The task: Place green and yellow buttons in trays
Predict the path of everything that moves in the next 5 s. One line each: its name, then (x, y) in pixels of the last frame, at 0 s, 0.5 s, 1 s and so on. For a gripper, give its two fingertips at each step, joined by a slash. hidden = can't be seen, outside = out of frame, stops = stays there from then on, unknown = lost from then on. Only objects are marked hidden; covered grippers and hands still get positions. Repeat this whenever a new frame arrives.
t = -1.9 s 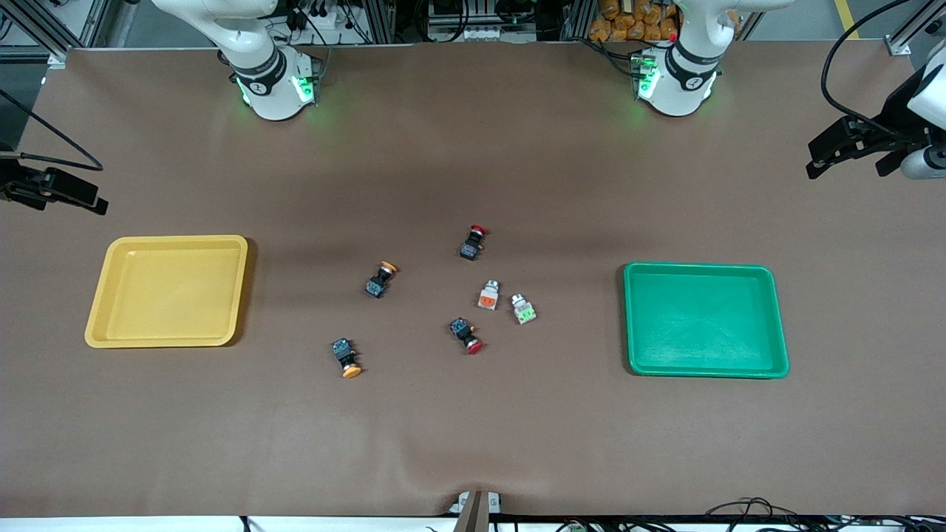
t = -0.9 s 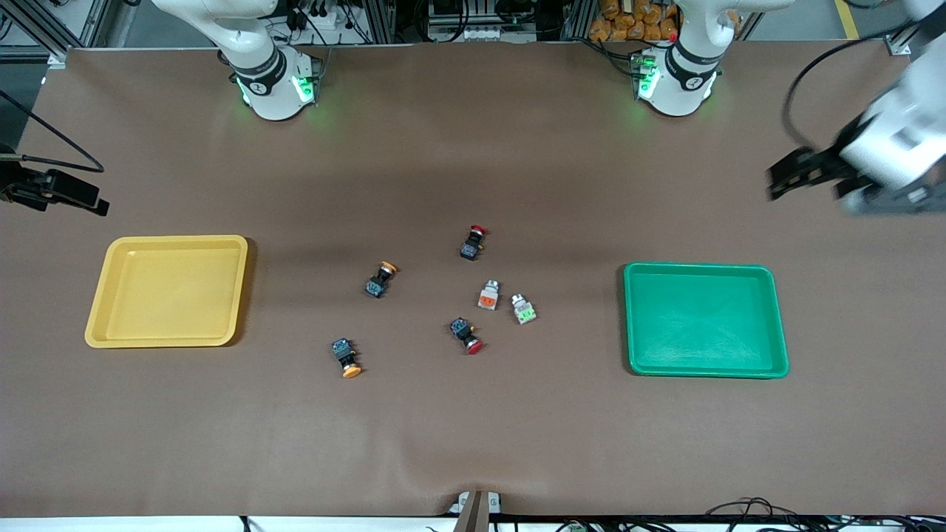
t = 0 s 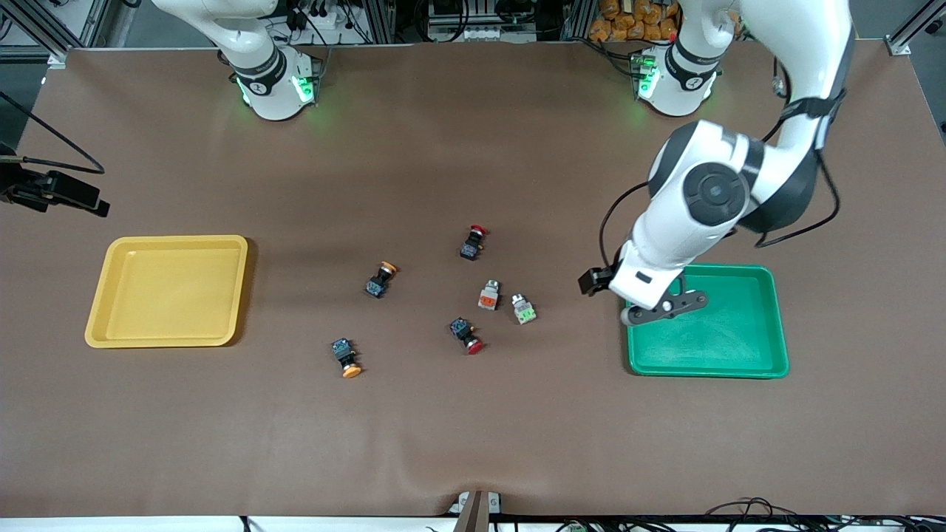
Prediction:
white and green button: (523, 309) (523, 309) (523, 309) hidden hidden hidden hidden (682, 331) (715, 329) (713, 328) hidden
black button with yellow cap: (381, 279) (381, 279) (381, 279) (381, 279) (381, 279) (381, 279) (381, 279) (381, 279) (381, 279) (381, 279) (353, 279)
robot's left gripper: (591, 292)/(636, 281) (561, 301)/(603, 292) (531, 311)/(571, 302) (511, 314)/(548, 303) (508, 314)/(538, 304) (520, 321)/(535, 315) (589, 339)/(607, 331) (682, 339)/(699, 331) (713, 333)/(728, 324) (705, 331)/(722, 322) (684, 335)/(719, 319)
robot's right gripper: (50, 207)/(105, 211) (50, 207)/(106, 211) (51, 207)/(107, 211) (51, 207)/(107, 211) (85, 221)/(138, 224) (174, 239)/(225, 234) (245, 254)/(291, 261) (334, 268)/(369, 288) (349, 277)/(381, 296) (362, 277)/(394, 294) (373, 281)/(387, 289)

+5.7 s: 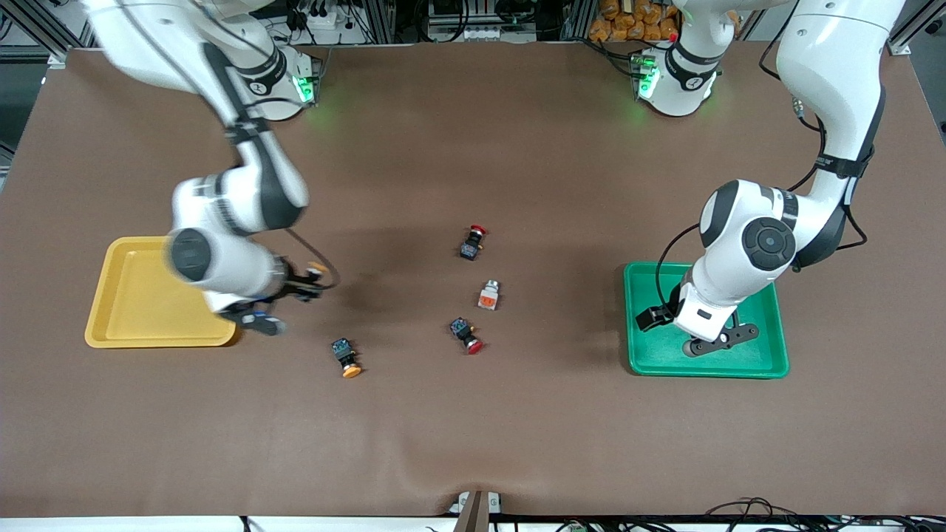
white button with orange block: (489, 296) (489, 296) (489, 296) (489, 296) (489, 296) (489, 296) hidden hidden hidden hidden (676, 338)
black button with yellow cap: (310, 279) (204, 285) hidden hidden hidden (174, 306) stops
black button with yellow cap: (347, 358) (347, 358) (347, 358) (347, 358) (347, 358) (347, 358) (347, 358) (347, 358) (322, 368) (216, 358) (156, 317)
robot's left gripper: (645, 329)/(684, 317) (605, 335)/(647, 327) (575, 329)/(617, 325) (542, 318)/(584, 317) (520, 310)/(561, 311) (493, 300)/(532, 306) (476, 297)/(514, 306) (471, 293)/(505, 304) (480, 297)/(495, 302) (521, 329)/(539, 333) (645, 352)/(665, 349)
robot's right gripper: (295, 285)/(312, 290) (193, 289)/(211, 290) (145, 301)/(172, 294) (182, 326)/(220, 306) (246, 345)/(280, 318) (299, 358)/(335, 336) (321, 368)/(356, 346) (326, 369)/(357, 350) (323, 371)/(338, 362) (210, 365)/(228, 357) (143, 320)/(159, 311)

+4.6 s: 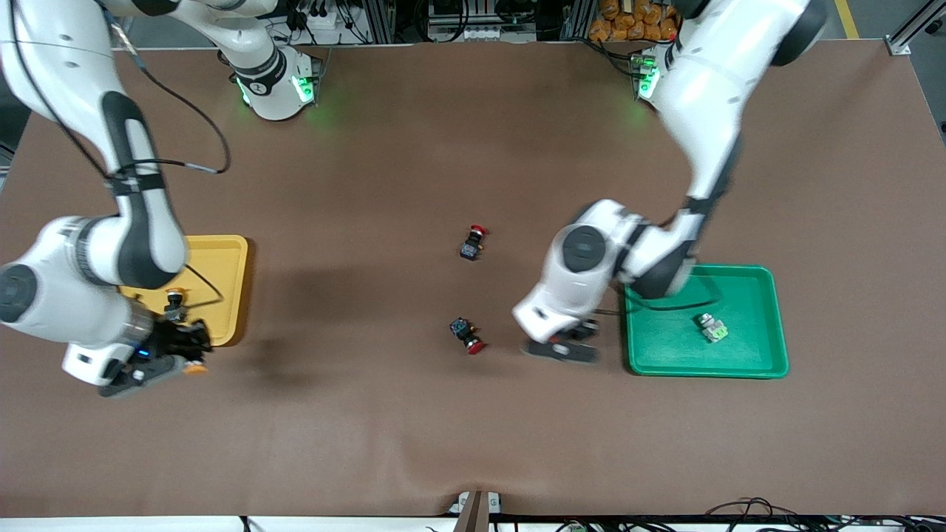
white button with orange block: hidden (676, 338) (707, 338) (741, 337) (760, 336) (746, 332) stops
black button with yellow cap: (191, 355) (147, 308) stops
robot's left gripper: (547, 340)/(566, 342) (665, 351)/(685, 348) (740, 352)/(760, 348) (759, 349)/(778, 345) (746, 344)/(765, 340) (735, 341)/(753, 338) (739, 341)/(763, 336) (781, 348)/(828, 337) (854, 304)/(912, 287) (859, 238)/(922, 222) (833, 179)/(900, 171)
robot's right gripper: (188, 355)/(207, 347) (143, 310)/(158, 301) (125, 301)/(146, 289) (104, 296)/(141, 279) (110, 254)/(155, 243) (107, 203)/(159, 204) (60, 174)/(118, 175) (52, 175)/(111, 177) (69, 184)/(124, 184) (54, 193)/(109, 194) (55, 198)/(114, 199)

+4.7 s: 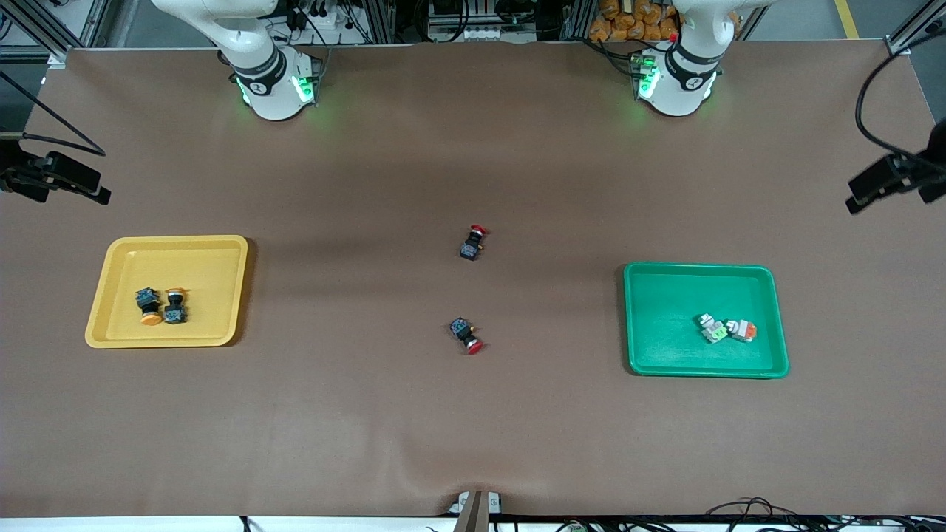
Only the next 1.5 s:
robot's left gripper: (851, 211)/(917, 200) (829, 175)/(895, 167) (820, 167)/(884, 160) (817, 165)/(882, 159)

